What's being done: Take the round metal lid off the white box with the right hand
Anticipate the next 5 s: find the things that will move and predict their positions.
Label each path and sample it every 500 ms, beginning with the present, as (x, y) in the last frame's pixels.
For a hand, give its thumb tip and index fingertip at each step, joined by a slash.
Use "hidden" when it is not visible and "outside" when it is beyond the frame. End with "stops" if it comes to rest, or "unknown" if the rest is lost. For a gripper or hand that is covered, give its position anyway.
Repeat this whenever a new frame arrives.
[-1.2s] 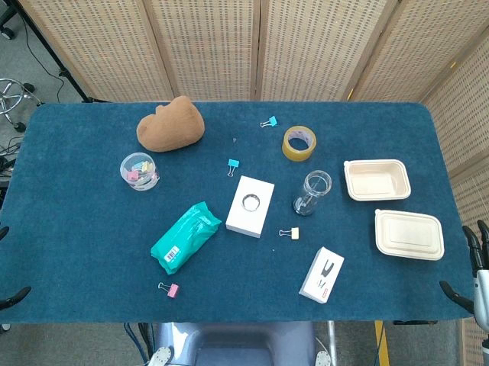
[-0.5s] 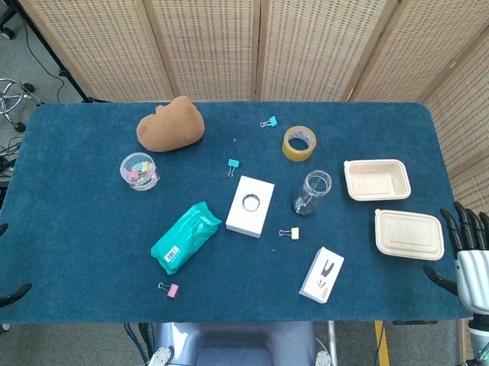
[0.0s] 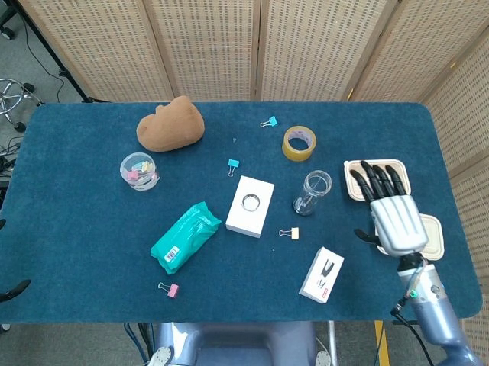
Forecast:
round metal lid: (251, 202) (251, 202) (251, 202) (251, 202) (251, 202) (253, 201) (251, 199) (247, 190) (278, 173) (305, 173) (315, 178)
right robot hand: (355, 231)/(351, 171) (282, 216)/(272, 171) (256, 208)/(249, 176) (254, 205)/(250, 179) (254, 204)/(251, 181) (254, 200)/(251, 186) (252, 199)/(250, 184) (249, 190)/(247, 176) (281, 173)/(280, 158) (308, 173)/(307, 159) (318, 178)/(317, 165)

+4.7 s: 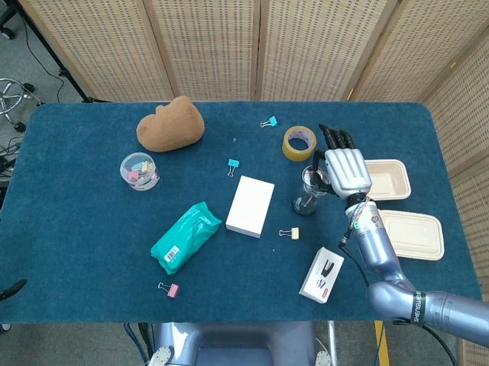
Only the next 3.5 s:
left robot hand: (26, 281)/(0, 220) (27, 281)/(0, 220) (28, 281)/(1, 220) (29, 281)/(4, 220) (30, 281)/(5, 220) (31, 282)/(7, 220) (31, 283)/(9, 222) (32, 284)/(10, 223)
right robot hand: (316, 176)/(315, 163) (319, 179)/(318, 167) (322, 181)/(321, 170) (324, 181)/(323, 171) (327, 178)/(323, 171) (335, 175)/(327, 165) (377, 195)/(376, 161) (407, 210)/(413, 159)

